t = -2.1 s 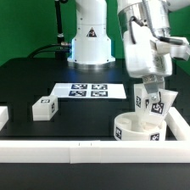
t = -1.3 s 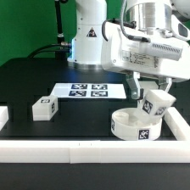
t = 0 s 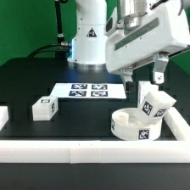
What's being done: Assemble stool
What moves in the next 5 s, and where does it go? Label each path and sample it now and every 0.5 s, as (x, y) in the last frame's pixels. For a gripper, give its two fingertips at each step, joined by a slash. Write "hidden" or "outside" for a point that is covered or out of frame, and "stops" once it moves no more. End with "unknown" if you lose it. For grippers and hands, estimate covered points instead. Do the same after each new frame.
round white stool seat: (137, 124) (137, 124) (137, 124) (137, 124) (137, 124) (137, 124) (137, 124) (137, 124) (137, 124) (140, 123) (148, 123)
white stool leg: (155, 108) (155, 108) (155, 108) (155, 108) (155, 108) (155, 108) (155, 108) (156, 108) (154, 108) (149, 107) (152, 107)
white stool leg: (148, 100) (148, 100) (148, 100) (148, 100) (148, 100) (148, 100) (148, 100) (148, 100) (148, 100) (153, 98) (158, 98)
gripper: (132, 90)/(154, 84) (128, 87)/(162, 81) (120, 86)/(158, 85) (125, 91)/(161, 89) (144, 87)/(178, 80) (150, 95)/(180, 91) (149, 102)/(171, 95) (148, 104)/(169, 97) (151, 102)/(163, 99) (140, 100)/(158, 97) (144, 99)/(163, 98)

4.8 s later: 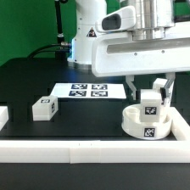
round white stool seat: (147, 122) (149, 126) (151, 131) (150, 132) (149, 131) stops
white stool leg: (151, 107) (155, 108) (158, 110) (153, 113) (149, 115) stops
white stool leg: (161, 97) (154, 99) (159, 104) (164, 106) stops
gripper: (141, 99)/(160, 98) (148, 99)/(166, 99) (156, 100)/(165, 99) (154, 99)/(158, 97) (143, 91)/(158, 85) (136, 90)/(165, 85) (121, 91)/(160, 87) (118, 94)/(157, 89) (120, 92)/(158, 86) (130, 97)/(163, 87) (142, 101)/(157, 86)

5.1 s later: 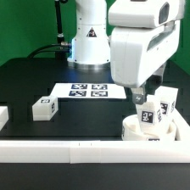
round white stool seat: (149, 131) (149, 131) (149, 131) (149, 131) (151, 131) (153, 133) stops
white stool leg: (149, 115) (149, 115) (149, 115) (148, 116) (153, 116) (164, 118) (166, 119) (169, 120) (173, 121) (174, 121) (172, 120)
white stool leg: (165, 107) (165, 107) (165, 107) (165, 107) (169, 107) (165, 107) (163, 107) (160, 107) (158, 107) (155, 106) (154, 107)
gripper: (142, 101)/(154, 86) (144, 109)/(154, 95) (146, 113)/(157, 98) (148, 109)/(154, 102) (147, 108)/(162, 103) (155, 107)/(175, 107) (158, 106)/(177, 109) (165, 106)/(177, 110) (174, 106)/(175, 111) (183, 107)/(175, 111) (181, 99)/(170, 104)

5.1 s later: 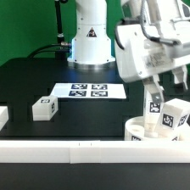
gripper: (179, 94)/(164, 101) (146, 77)/(127, 82) (133, 80)/(117, 83) (74, 85)/(57, 87) (74, 86)/(72, 89) (64, 88)/(86, 88) (58, 92)/(95, 92) (50, 97)/(87, 96) (16, 102)/(48, 102) (24, 103)/(55, 102) (31, 103)/(59, 102)

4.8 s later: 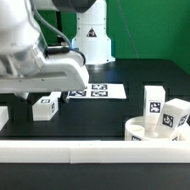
white stool leg: (45, 108) (45, 108) (45, 108) (46, 107) (48, 105) (54, 98) (60, 90) (73, 91) (87, 92) (106, 93) (119, 95)
gripper: (32, 103)/(61, 102) (34, 103)/(61, 102) (32, 110)/(60, 110) (34, 110)/(54, 111) (38, 109)/(52, 109) (50, 81)/(65, 82) (48, 87)/(63, 88) (68, 80)/(85, 81) (73, 81)/(91, 82) (88, 78)/(106, 78) (130, 75)/(149, 73)

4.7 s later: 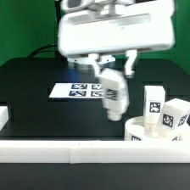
white stool leg: (115, 93) (122, 97) (130, 101) (136, 104) (134, 105) (132, 107) (130, 108) (129, 108) stops
gripper: (102, 79)/(120, 78) (130, 76)/(149, 74) (127, 85)/(147, 84) (129, 90)/(148, 89) (129, 94)/(148, 93) (120, 94)/(153, 93) (115, 73)/(154, 70) (113, 75)/(152, 72) (107, 79)/(144, 76) (110, 85)/(146, 79) (112, 88)/(136, 80)

